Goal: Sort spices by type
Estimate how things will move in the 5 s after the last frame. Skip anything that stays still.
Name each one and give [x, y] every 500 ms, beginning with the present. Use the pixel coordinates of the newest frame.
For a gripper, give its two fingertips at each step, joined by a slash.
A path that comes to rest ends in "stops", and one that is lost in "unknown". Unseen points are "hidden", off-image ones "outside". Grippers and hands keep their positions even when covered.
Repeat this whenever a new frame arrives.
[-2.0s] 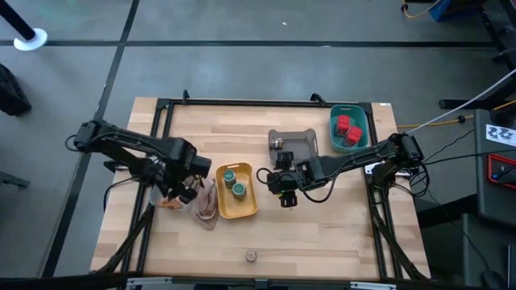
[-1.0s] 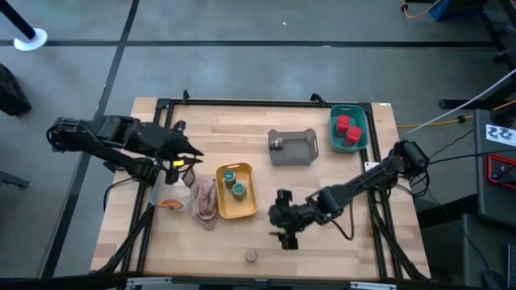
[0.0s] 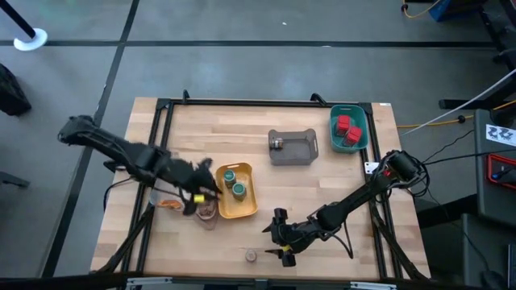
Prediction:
small spice jar with pinkish lid: [251, 255] [251, 255] [251, 255] [251, 255] [251, 255] [251, 255] [251, 255] [255, 255] [255, 254] [252, 245] [248, 236]
robot's left gripper: [222, 193]/[221, 197] [236, 225]/[234, 229] [245, 238]/[239, 248] [244, 247]/[238, 260] [249, 244]/[245, 257] [249, 247]/[245, 260] [249, 246]/[245, 259] [252, 246]/[249, 259] [252, 246]/[249, 259] [241, 235]/[238, 248] [214, 196]/[211, 209]
robot's right gripper: [265, 251]/[262, 232] [264, 251]/[262, 232] [264, 251]/[263, 232] [263, 252]/[263, 233] [264, 261]/[264, 242] [259, 260]/[259, 242] [253, 264]/[252, 245] [248, 261]/[249, 243] [249, 261]/[249, 244] [246, 256]/[247, 245] [239, 235]/[241, 223]

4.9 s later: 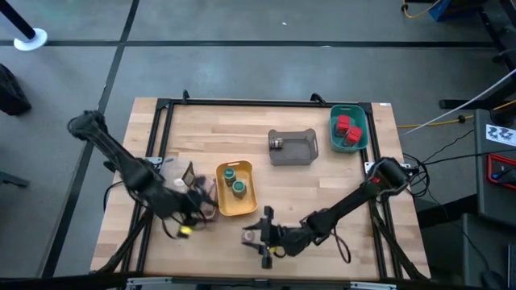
small spice jar with pinkish lid: [248, 236] hidden hidden hidden hidden [282, 149] stops
robot's left gripper: [220, 207]/[217, 220] [193, 162]/[192, 174] [189, 154]/[189, 166] [188, 136]/[193, 145] [191, 138]/[195, 147] [191, 139]/[195, 148] [191, 139]/[195, 148] [191, 139]/[196, 149] [188, 132]/[194, 141] [189, 132]/[195, 140] [199, 151]/[201, 160]
robot's right gripper: [241, 242]/[242, 230] [247, 200]/[250, 189] [265, 154]/[270, 145] [278, 140]/[282, 131] [275, 144]/[279, 136] [275, 148]/[280, 142] [277, 151]/[282, 143] [272, 134]/[277, 125] [304, 129]/[308, 120] [313, 135]/[316, 129] [315, 145]/[317, 137]

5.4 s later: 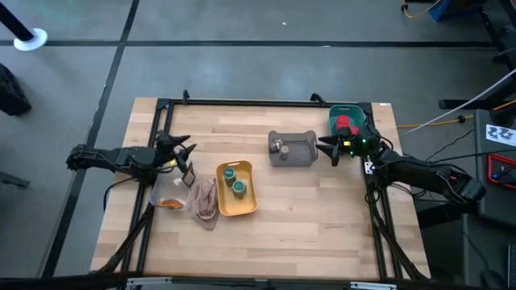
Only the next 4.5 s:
robot's right gripper: [316, 146]/[318, 139] [320, 136]/[324, 129] [328, 131]/[331, 123] [331, 128]/[336, 120] [326, 137]/[331, 130] [326, 138]/[331, 131] [324, 148]/[327, 139] [323, 160]/[324, 150] stops

